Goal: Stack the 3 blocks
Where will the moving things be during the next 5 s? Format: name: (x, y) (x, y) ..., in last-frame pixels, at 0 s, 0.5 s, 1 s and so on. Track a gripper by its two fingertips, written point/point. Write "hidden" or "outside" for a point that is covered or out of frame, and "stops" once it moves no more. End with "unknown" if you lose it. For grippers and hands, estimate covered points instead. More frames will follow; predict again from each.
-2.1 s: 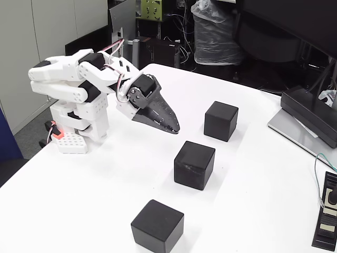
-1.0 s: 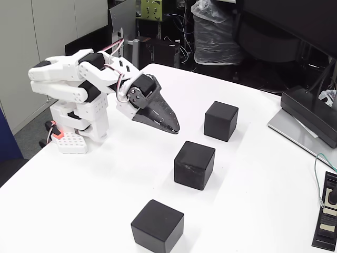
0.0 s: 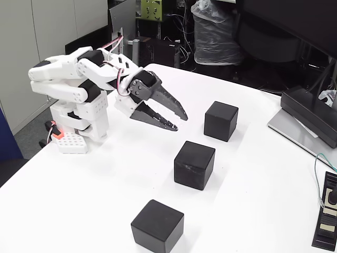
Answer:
black cube block: (194, 165) (194, 165) (194, 165) (194, 165) (194, 165) (196, 165) (201, 166) (199, 165) (202, 143) (191, 135) (157, 167)
gripper: (180, 130)/(185, 123) (166, 97)/(180, 78) (168, 108)/(190, 98) (163, 120)/(187, 116) (174, 141)/(206, 140) (178, 167)/(209, 169) (183, 176)/(206, 178) (186, 171)/(209, 173) (188, 150)/(213, 150) (173, 142)/(201, 143) (125, 167)/(152, 172)

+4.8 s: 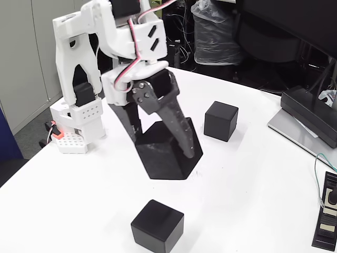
black cube block: (168, 150) (140, 192) (150, 207) (150, 208) (151, 210) (151, 211) (157, 212) (161, 212) stops
gripper: (149, 156)/(177, 159) (120, 192)/(147, 201) (130, 209)/(158, 217) (130, 209)/(158, 217) (130, 209)/(161, 218) (129, 209)/(161, 218) (146, 183)/(181, 186) (179, 116)/(213, 105) (194, 86)/(219, 79) (204, 107)/(227, 106) (208, 118)/(231, 118)

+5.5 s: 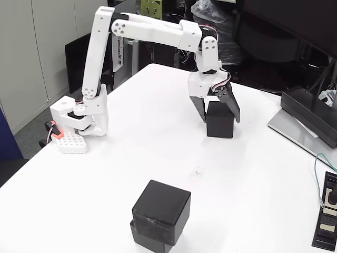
black cube block: (220, 120) (217, 117) (218, 102) (219, 96) (209, 119) (170, 135) (144, 150) (148, 154) (161, 159) (165, 166) (158, 173)
gripper: (207, 127)/(228, 128) (208, 126)/(227, 126) (205, 101)/(225, 99) (213, 94)/(237, 89) (195, 127)/(223, 124) (163, 130)/(193, 126) (116, 153)/(139, 156) (129, 155)/(153, 159) (141, 158)/(168, 160) (143, 174)/(170, 179) (128, 179)/(152, 186)

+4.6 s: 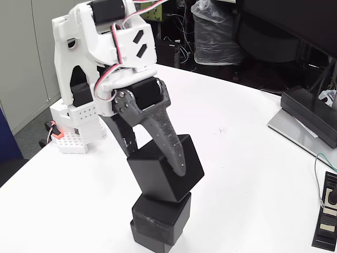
black cube block: (161, 212) (159, 215) (156, 219) stops
black cube block: (166, 167) (156, 174) (146, 181) (147, 190) (150, 194) (151, 195) (154, 196) stops
gripper: (143, 174)/(170, 179) (126, 179)/(150, 186) (124, 181)/(147, 189) (124, 182)/(148, 190) (124, 181)/(158, 192) (133, 175)/(170, 183) (178, 83)/(186, 76) outside outside (174, 14)/(174, 14) (181, 78)/(181, 78)

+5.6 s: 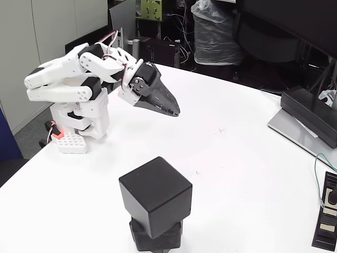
gripper: (180, 115)/(180, 115) (178, 121)/(178, 121) (178, 121)/(178, 121) (175, 128)/(175, 128) (174, 130)/(174, 130) stops

